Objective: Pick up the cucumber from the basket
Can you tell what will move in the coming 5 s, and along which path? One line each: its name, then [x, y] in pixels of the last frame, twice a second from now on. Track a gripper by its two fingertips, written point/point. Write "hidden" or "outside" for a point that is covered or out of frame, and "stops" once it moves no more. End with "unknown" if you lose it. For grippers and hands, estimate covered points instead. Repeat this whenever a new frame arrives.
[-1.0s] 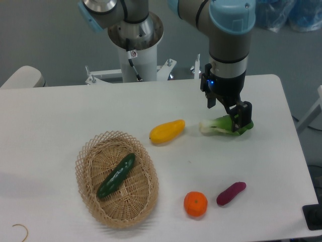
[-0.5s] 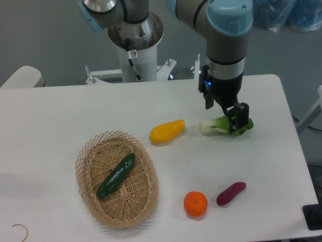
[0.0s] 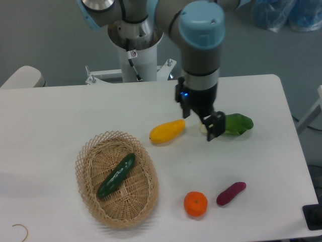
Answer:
dark green cucumber: [116, 175] [116, 175] [116, 175] [116, 175] [116, 175] [116, 175] [117, 177] [120, 178] [138, 181] [185, 160] [218, 141]
gripper: [210, 138]/[188, 117] [166, 156]/[140, 138] [134, 175]/[111, 161] [133, 175]/[109, 164] [133, 178]/[110, 167] [130, 178]/[112, 168] [127, 177]/[115, 170] [126, 178]/[118, 172] [143, 182]/[134, 177] [198, 160]/[188, 153] [239, 136]/[229, 129]

